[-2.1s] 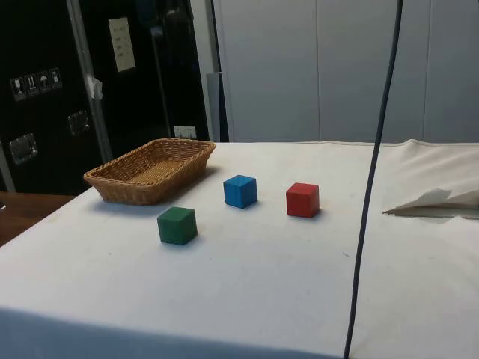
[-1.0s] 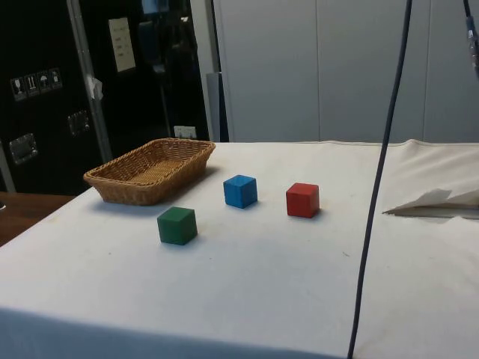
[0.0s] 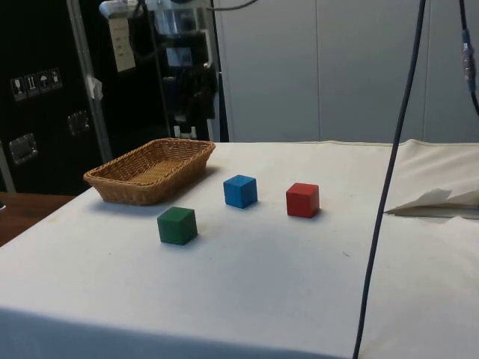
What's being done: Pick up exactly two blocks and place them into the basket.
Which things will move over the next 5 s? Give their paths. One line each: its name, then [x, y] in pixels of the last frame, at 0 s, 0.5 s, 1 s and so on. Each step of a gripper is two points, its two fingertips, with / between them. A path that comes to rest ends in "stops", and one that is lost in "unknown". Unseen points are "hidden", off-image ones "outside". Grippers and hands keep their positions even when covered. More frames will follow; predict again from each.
blue cube: [240, 191] [240, 191] [240, 191] [240, 191] [240, 191] [240, 191] [240, 191] [238, 186] [231, 171] [217, 151] [198, 130]
black robot gripper: [185, 132]/[210, 117] [206, 153]/[229, 137] [217, 165]/[239, 147] [226, 177]/[248, 160] [225, 188]/[248, 173] [229, 195]/[249, 179] [233, 201]/[250, 185] [232, 195]/[247, 181] [226, 179]/[241, 165] [212, 160]/[228, 146] [192, 138]/[208, 125]

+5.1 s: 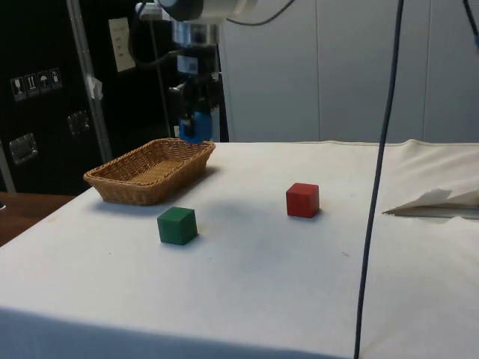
blue cube: [195, 127] [185, 118] [182, 123] [182, 134] [181, 145] [178, 158] [182, 161] stops
black robot gripper: [189, 135]/[205, 122] [178, 126]/[194, 114] [175, 131]/[191, 119] [176, 141]/[191, 129] [174, 149]/[190, 137] [168, 152]/[189, 143] [165, 150]/[191, 139] [157, 141]/[184, 129] [148, 131]/[176, 119] [139, 121]/[167, 108] [127, 120]/[157, 106]

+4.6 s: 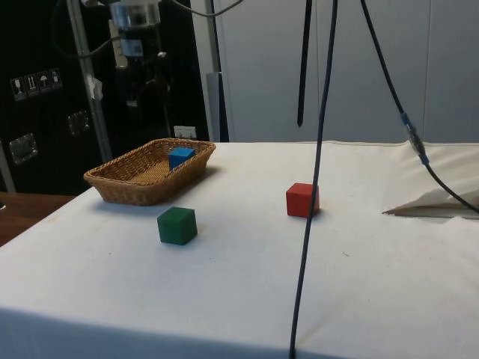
black robot gripper: [135, 120]/[165, 106] [124, 120]/[155, 106] [120, 131]/[152, 115] [118, 145]/[152, 128] [123, 160]/[155, 143] [128, 174]/[159, 156] [135, 182]/[164, 164] [139, 192]/[169, 175] [146, 206]/[176, 189] [156, 219]/[186, 203] [157, 230]/[187, 213]

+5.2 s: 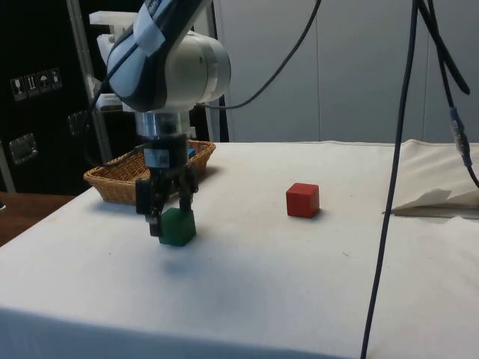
green cube: [176, 227] [168, 233] [170, 224] [167, 196] [150, 167] [146, 145] [147, 141] [149, 145] [154, 148] [158, 152] [158, 163]
black robot gripper: [156, 235]/[186, 217] [162, 240]/[180, 224] [164, 231]/[182, 215] [159, 205]/[178, 188] [143, 174]/[162, 159] [138, 153]/[158, 138] [138, 150]/[158, 135] [142, 153]/[160, 139] [146, 155]/[164, 142] [150, 159]/[168, 147] [149, 169]/[169, 157]

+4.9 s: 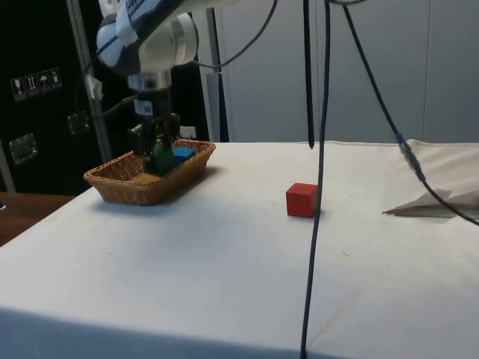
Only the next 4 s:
green cube: [159, 161] [153, 174] stops
black robot gripper: [150, 168]/[168, 156] [145, 173]/[169, 161] [145, 164]/[173, 151] [146, 156]/[176, 143] [149, 150]/[179, 137] [150, 147]/[180, 135] [148, 134]/[179, 123] [146, 122]/[177, 111] [147, 118]/[178, 107]

